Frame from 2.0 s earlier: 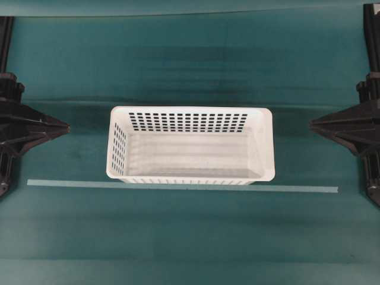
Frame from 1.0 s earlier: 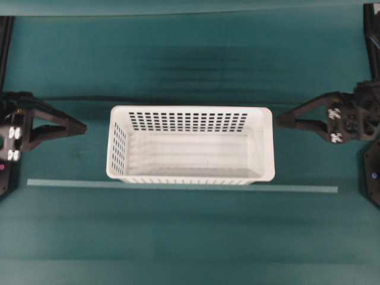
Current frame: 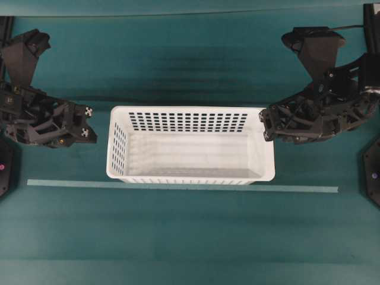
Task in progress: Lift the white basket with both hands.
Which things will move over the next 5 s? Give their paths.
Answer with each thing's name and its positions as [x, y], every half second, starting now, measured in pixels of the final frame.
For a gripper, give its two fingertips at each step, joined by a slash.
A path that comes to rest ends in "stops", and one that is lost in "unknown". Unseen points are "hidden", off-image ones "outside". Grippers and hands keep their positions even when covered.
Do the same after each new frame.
white perforated basket: [191, 145] [191, 145] [191, 145] [191, 145] [191, 145] [191, 145] [188, 144] [188, 145] [190, 142] [195, 127] [202, 106]
robot's left gripper: [104, 140]/[104, 140] [100, 142]/[109, 142] [98, 143]/[130, 147] [108, 146]/[142, 149] [116, 152]/[149, 156] [119, 152]/[149, 155] [130, 154]/[134, 154] [130, 154]/[134, 154] [133, 152]/[136, 152] [130, 134]/[134, 134] [129, 115]/[133, 115]
robot's right gripper: [276, 138]/[277, 138] [268, 139]/[280, 138] [252, 143]/[288, 141] [237, 146]/[273, 147] [229, 149]/[263, 151] [230, 149]/[262, 151] [242, 148]/[249, 149] [243, 150]/[251, 151] [246, 149]/[254, 149] [258, 133]/[266, 135] [271, 119]/[279, 120]

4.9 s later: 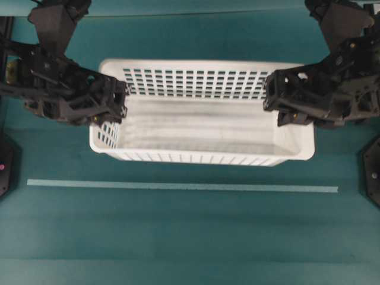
white perforated basket: [202, 112] [204, 87] [206, 69] [203, 58] [204, 54] [202, 67] [200, 80] [198, 95] [194, 116] [191, 130] [189, 142]
robot's left gripper: [130, 119]/[134, 119] [120, 95]/[125, 95] [113, 75]/[118, 75] [102, 67]/[107, 67] [102, 70]/[108, 70] [107, 70]/[112, 71] [116, 89]/[121, 90] [121, 104]/[126, 105] [127, 121]/[130, 122] [128, 134]/[131, 135] [127, 145]/[129, 146]
robot's right gripper: [270, 123]/[278, 124] [282, 99]/[291, 101] [292, 85]/[302, 87] [294, 77]/[304, 77] [293, 67]/[304, 67] [293, 67]/[303, 67] [285, 85]/[295, 84] [265, 107]/[274, 107] [256, 129]/[264, 129] [251, 141]/[258, 141] [247, 153]/[255, 153]

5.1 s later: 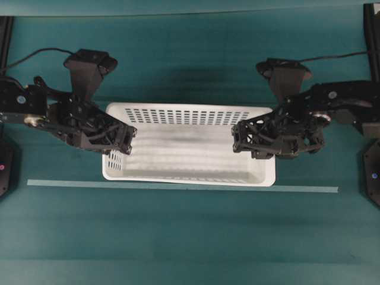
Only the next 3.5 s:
robot's left gripper: [127, 145]/[130, 146] [129, 153]/[132, 154] [129, 154]/[132, 155] [132, 153]/[135, 154] [125, 150]/[144, 156] [126, 147]/[152, 156] [117, 146]/[145, 155] [101, 133]/[128, 142]
robot's right gripper: [246, 156]/[254, 156] [248, 159]/[255, 159] [246, 161]/[253, 161] [246, 157]/[253, 157] [240, 151]/[257, 151] [228, 146]/[260, 147] [231, 143]/[264, 145] [239, 126]/[271, 125]

